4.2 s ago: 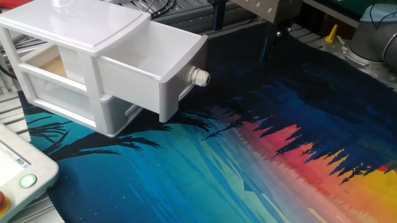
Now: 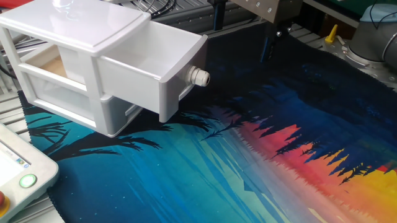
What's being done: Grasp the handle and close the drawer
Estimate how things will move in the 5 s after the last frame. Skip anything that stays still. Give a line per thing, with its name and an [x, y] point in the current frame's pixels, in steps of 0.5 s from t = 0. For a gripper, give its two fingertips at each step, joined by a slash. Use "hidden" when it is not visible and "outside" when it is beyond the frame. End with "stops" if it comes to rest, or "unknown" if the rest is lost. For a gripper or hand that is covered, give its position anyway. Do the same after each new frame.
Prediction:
gripper: [262, 55]/[217, 26] [262, 55]/[217, 26] [271, 57]/[226, 30] [277, 51]/[262, 43] [275, 49]/[273, 47] [273, 47]/[272, 45] [249, 37]/[248, 35] [227, 41]/[227, 39] [210, 42]/[210, 40] [189, 45]/[189, 43] [184, 53]/[184, 51]

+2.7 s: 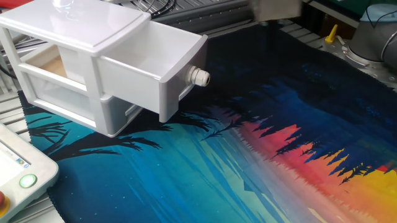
gripper: [270, 45]/[269, 44] [247, 37]/[247, 35] [221, 42]/[221, 40] [207, 42]/[207, 40] [187, 46]/[187, 45] [183, 54]/[184, 52] [179, 54]/[179, 52] [179, 64]/[179, 63] [188, 72]/[188, 70] [189, 75]/[189, 73] [186, 78]/[186, 77]

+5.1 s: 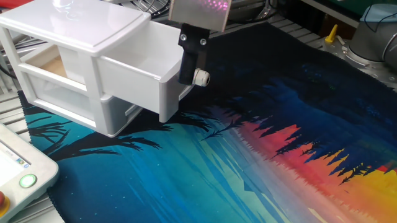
gripper: [185, 77]/[185, 76] [180, 70]/[181, 68] [178, 65]/[178, 58] [178, 72]/[179, 67] [184, 82]/[185, 81] [206, 80]/[204, 78] [236, 54]/[228, 50] [281, 19]/[277, 17] [277, 30]/[275, 27] [232, 62]/[229, 46] [217, 73]/[215, 54]

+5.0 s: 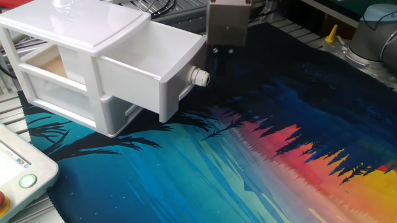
white plastic drawer with knob: [140, 69] [140, 68] [138, 67] [137, 66] [136, 66] [136, 66] [136, 66] [135, 67] [134, 66] [133, 65] [127, 61]
gripper: [219, 71]/[218, 53] [207, 80]/[206, 55] [200, 82]/[199, 58] [198, 82]/[197, 58] [200, 76]/[199, 62] [204, 74]/[204, 62] [203, 70]/[203, 67] [199, 74]/[199, 72] [201, 74]/[201, 72] [200, 70]/[200, 69] [191, 63]/[191, 62]

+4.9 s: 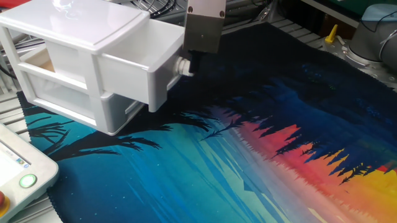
gripper: [192, 64]/[192, 62] [183, 59]/[183, 57] [179, 58]/[179, 56] [185, 59]/[185, 57] [189, 58]/[189, 56] [192, 58]/[192, 57] [194, 57]/[194, 55] [195, 54]/[195, 52] [197, 56]/[197, 54] [194, 61]/[193, 57] [192, 66]/[188, 54]

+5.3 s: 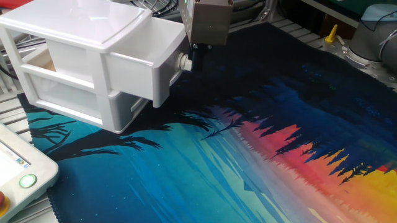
gripper: [195, 67]/[192, 56] [197, 69]/[194, 58] [197, 68]/[192, 57] [206, 70]/[198, 53] [209, 67]/[201, 48] [207, 66]/[200, 46] [202, 77]/[196, 57] [199, 83]/[193, 63] [199, 74]/[198, 67] [198, 72]/[198, 68] [194, 76]/[194, 74]

